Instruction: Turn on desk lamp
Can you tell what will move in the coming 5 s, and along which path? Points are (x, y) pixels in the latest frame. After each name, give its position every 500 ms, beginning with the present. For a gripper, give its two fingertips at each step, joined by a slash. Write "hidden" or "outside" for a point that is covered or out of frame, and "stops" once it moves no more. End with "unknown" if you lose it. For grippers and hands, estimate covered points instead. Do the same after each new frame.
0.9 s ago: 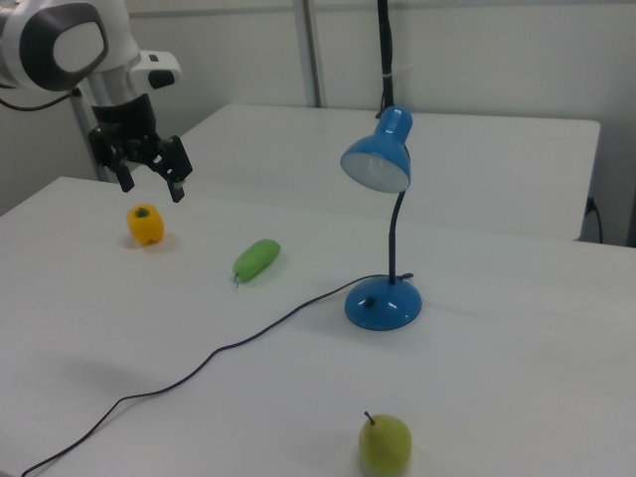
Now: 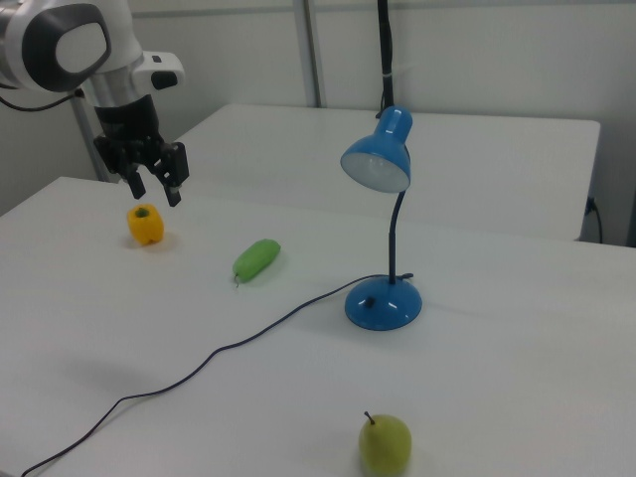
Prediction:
gripper: (176, 203)/(144, 196) (162, 203)/(159, 202) (161, 204)/(160, 204) (172, 225)/(172, 225) (230, 258)/(229, 258) (278, 270)/(277, 269) (318, 275)/(317, 275) (350, 280)/(349, 280) (362, 293)/(361, 293) (371, 299)/(371, 299) (375, 296)/(374, 296)

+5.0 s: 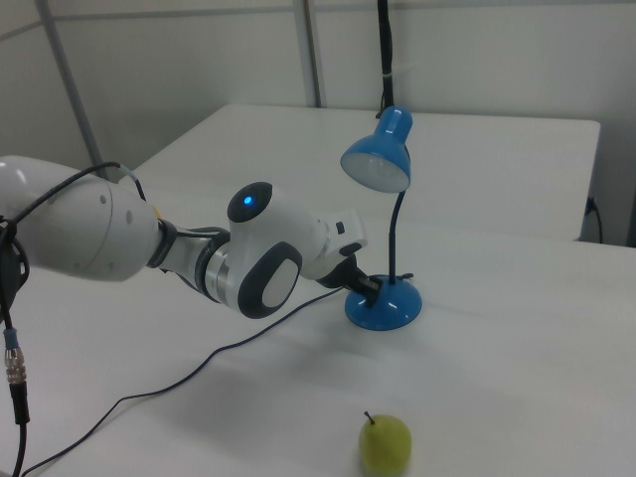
gripper: (375, 297)/(374, 296) (376, 297)/(375, 296) (375, 298)/(375, 298) (376, 298)/(375, 298) (375, 298)/(375, 298) (376, 298)/(375, 298) (366, 298)/(365, 298) (338, 302)/(335, 301) (287, 306)/(263, 297) (234, 256)/(195, 239) (168, 208)/(132, 191)

